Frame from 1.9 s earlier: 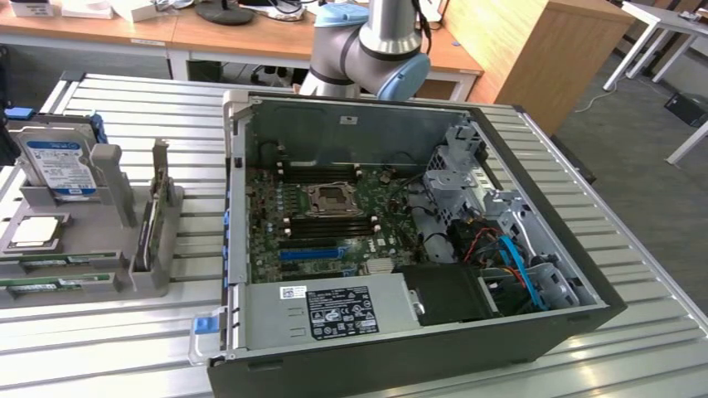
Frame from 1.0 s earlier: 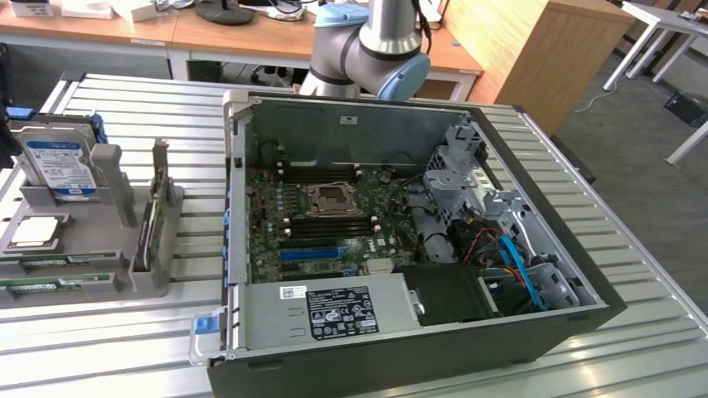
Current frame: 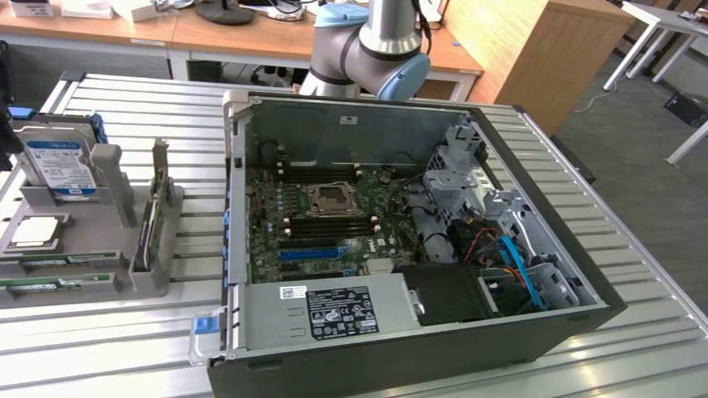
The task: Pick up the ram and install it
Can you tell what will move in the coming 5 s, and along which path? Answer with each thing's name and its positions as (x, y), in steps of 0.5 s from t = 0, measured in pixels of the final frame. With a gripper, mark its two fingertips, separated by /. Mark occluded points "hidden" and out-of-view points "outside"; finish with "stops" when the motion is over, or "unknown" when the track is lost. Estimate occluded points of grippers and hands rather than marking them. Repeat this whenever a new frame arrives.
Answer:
black robot gripper: (2, 170)/(16, 154) (5, 176)/(18, 159) (7, 182)/(21, 165) (10, 189)/(24, 171) (13, 195)/(27, 177) (17, 200)/(30, 182) (20, 206)/(34, 187) (22, 210)/(36, 191) (24, 213)/(37, 194) (25, 216)/(39, 197) (27, 218)/(41, 199)

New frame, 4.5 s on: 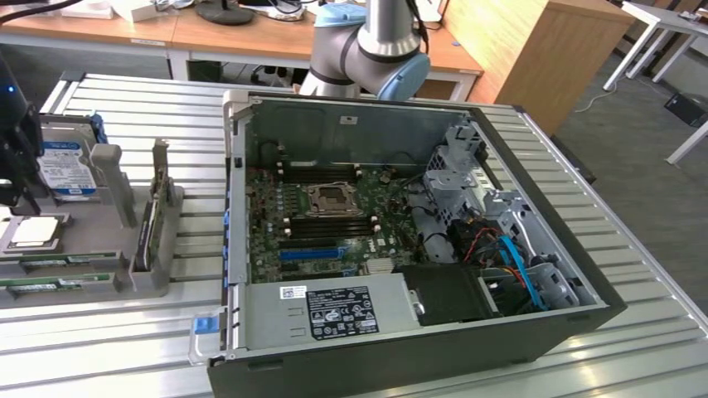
black robot gripper: (25, 216)/(39, 197) (27, 218)/(41, 199) (28, 220)/(42, 201) (27, 222)/(40, 203) (26, 224)/(39, 206) (24, 227)/(38, 208) (23, 229)/(37, 210) (20, 235)/(34, 216) (17, 243)/(31, 223) stops

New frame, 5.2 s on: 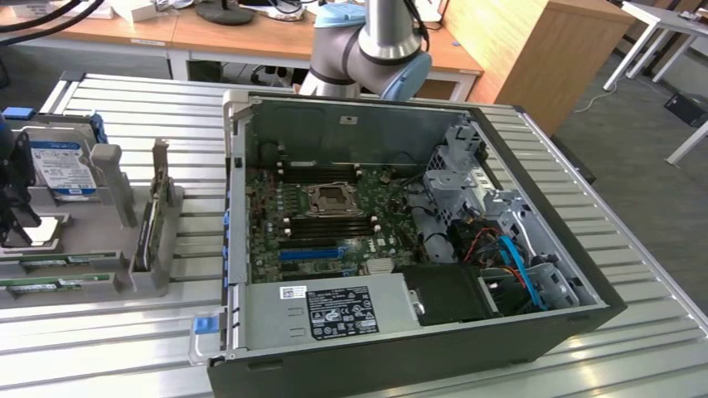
black robot gripper: (18, 247)/(31, 227) (20, 250)/(33, 230) (21, 252)/(35, 232) (22, 253)/(35, 233) (20, 257)/(33, 237) (19, 260)/(32, 240) (20, 262)/(34, 242) (22, 265)/(35, 243) stops

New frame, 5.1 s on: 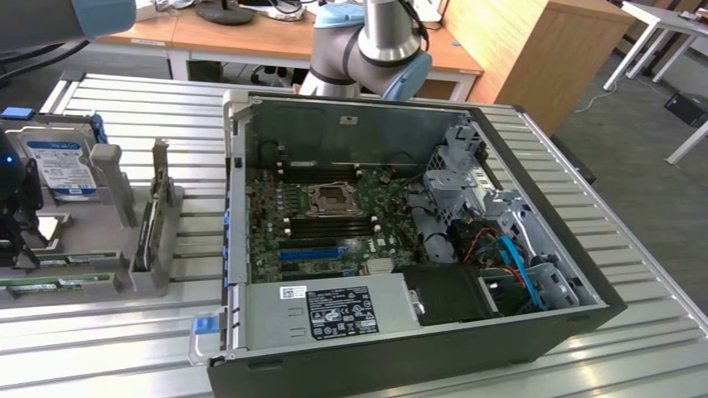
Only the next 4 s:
black robot gripper: (25, 269)/(39, 248) (27, 270)/(41, 249) (29, 271)/(42, 250) (28, 272)/(41, 251) (28, 274)/(41, 252) (30, 276)/(43, 254) (32, 279)/(45, 256) (34, 281)/(47, 259) (35, 284)/(48, 262)

